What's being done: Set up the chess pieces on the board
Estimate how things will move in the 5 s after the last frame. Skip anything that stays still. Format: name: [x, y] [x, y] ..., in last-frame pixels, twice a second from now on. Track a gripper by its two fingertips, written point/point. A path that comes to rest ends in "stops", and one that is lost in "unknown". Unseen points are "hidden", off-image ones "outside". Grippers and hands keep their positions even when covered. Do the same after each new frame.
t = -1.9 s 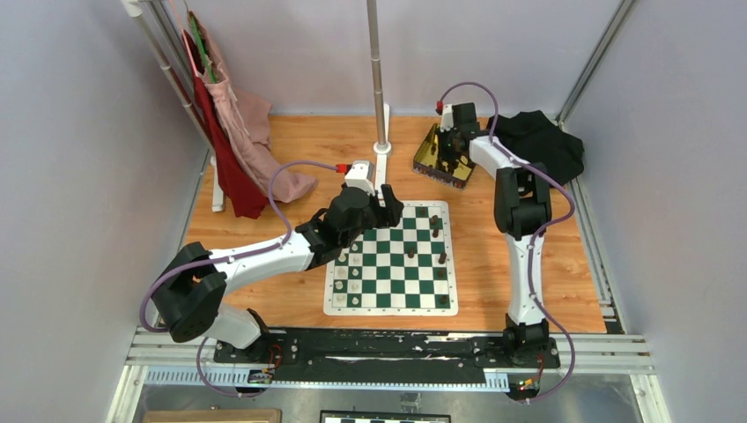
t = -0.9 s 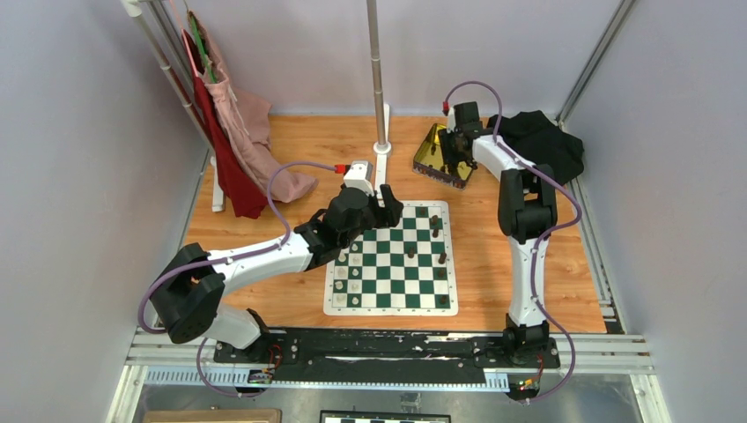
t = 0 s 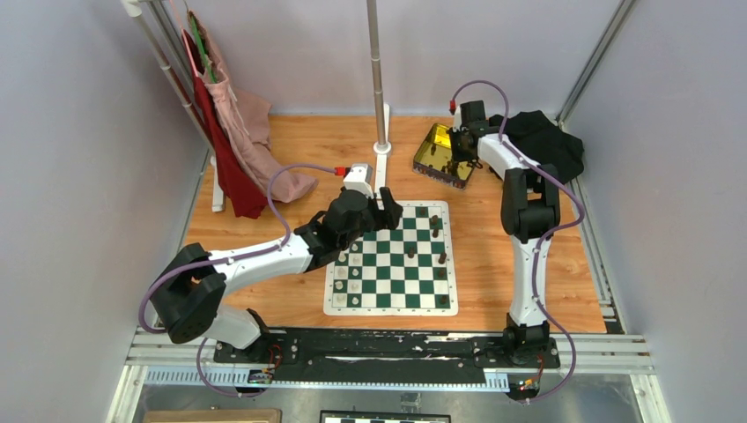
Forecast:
left gripper: [388, 190]/[396, 224] [388, 190]/[396, 225] [388, 190]/[396, 226] [388, 190]/[396, 226] [387, 190]/[395, 226] [384, 189]/[396, 224] [384, 179]/[402, 215] [386, 177]/[407, 213] [384, 176]/[405, 213] [381, 174]/[403, 210] [375, 170]/[400, 205]
right gripper: [452, 162]/[461, 162] [451, 166]/[459, 165] [451, 165]/[456, 165] [451, 164]/[456, 164] [453, 155]/[459, 156] [451, 166]/[456, 168] [427, 184]/[430, 189] [417, 197]/[420, 203] [414, 199]/[417, 205] [410, 203]/[413, 208] [398, 214]/[401, 219]

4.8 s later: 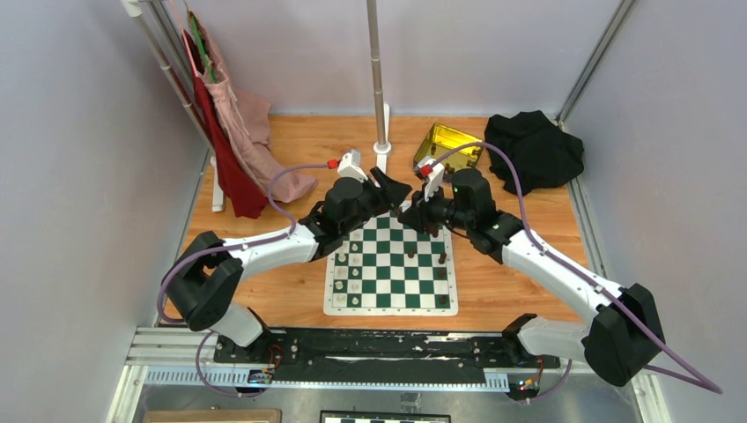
left gripper: [376, 168]/[402, 203] [373, 172]/[398, 207] [370, 176]/[395, 211] [368, 180]/[396, 208] [385, 194]/[397, 207] [394, 200]/[397, 206] [400, 204]/[401, 210] [417, 234]/[416, 242] [427, 268]/[425, 275] [430, 276]/[428, 282] [436, 280]/[434, 286]
right gripper: [398, 215]/[402, 220] [397, 213]/[401, 217] [397, 210]/[400, 215] [395, 209]/[398, 214] [394, 209]/[397, 214] [393, 210]/[401, 220] [406, 211]/[421, 231] [437, 210]/[447, 235] [456, 204]/[459, 230] [460, 201]/[462, 228] [462, 200]/[463, 227]

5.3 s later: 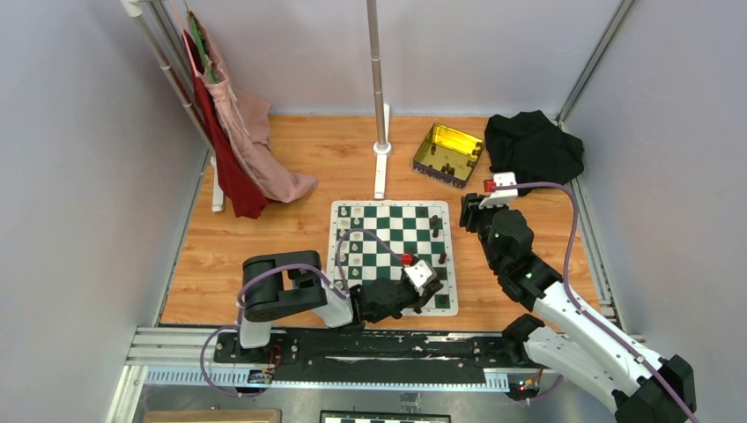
left gripper: [441, 284]/[439, 290] [446, 284]/[444, 290] [447, 283]/[444, 289] [445, 280]/[444, 287] [446, 279]/[446, 288] [442, 270]/[450, 293] [436, 268]/[445, 292] [423, 259]/[435, 280] [410, 249]/[426, 268] [397, 243]/[409, 265] [387, 241]/[386, 274]
right gripper: [462, 200]/[463, 227] [462, 200]/[463, 227] [462, 200]/[463, 228] [460, 200]/[461, 227] [459, 200]/[460, 227] [459, 200]/[460, 227] [458, 197]/[459, 224] [453, 177]/[455, 206] [448, 157]/[450, 188] [442, 137]/[445, 167] [435, 124]/[440, 149]

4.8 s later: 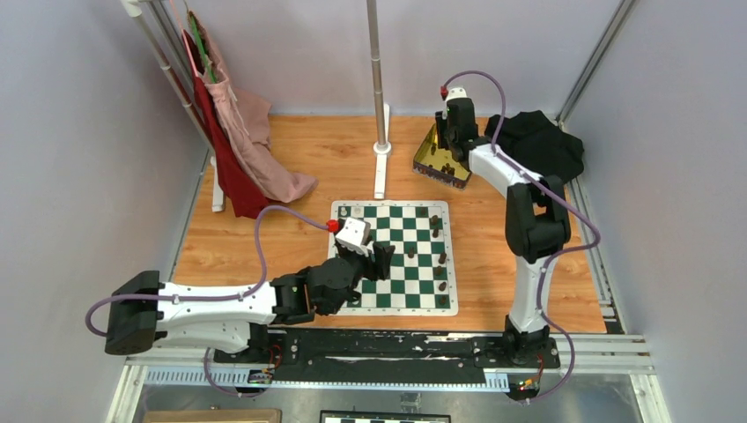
left gripper: [388, 242]/[389, 276] [384, 240]/[382, 272] [384, 240]/[381, 270] [383, 238]/[380, 269] [383, 237]/[379, 268] [382, 237]/[379, 268] [381, 238]/[377, 270] stops
right gripper: [438, 123]/[442, 148] [429, 128]/[434, 150] [428, 137]/[435, 155] [429, 144]/[436, 157] [431, 149]/[437, 156] [434, 146]/[439, 150] [433, 147]/[437, 151] [416, 167]/[420, 172] [409, 189]/[413, 194] [408, 196]/[412, 201] [407, 204]/[411, 208]

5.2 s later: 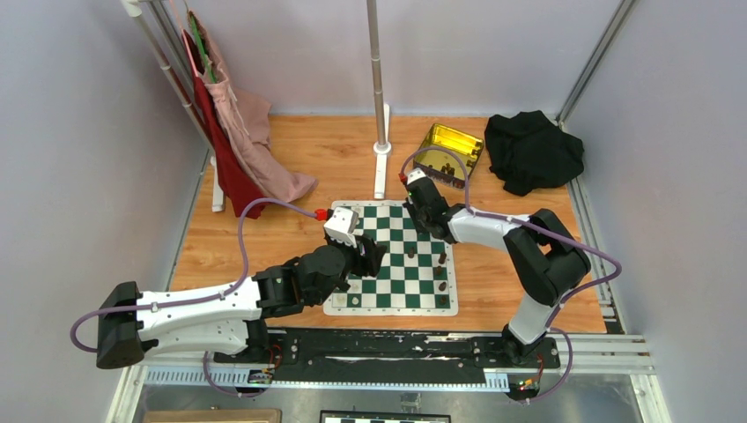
right gripper: [406, 207]/[411, 211] [406, 206]/[413, 214] [406, 204]/[416, 220] [406, 201]/[418, 223] [408, 203]/[420, 229] [403, 219]/[416, 246] [399, 233]/[413, 261] [397, 238]/[410, 263] [396, 240]/[408, 261] [397, 240]/[407, 255] [397, 240]/[405, 251]

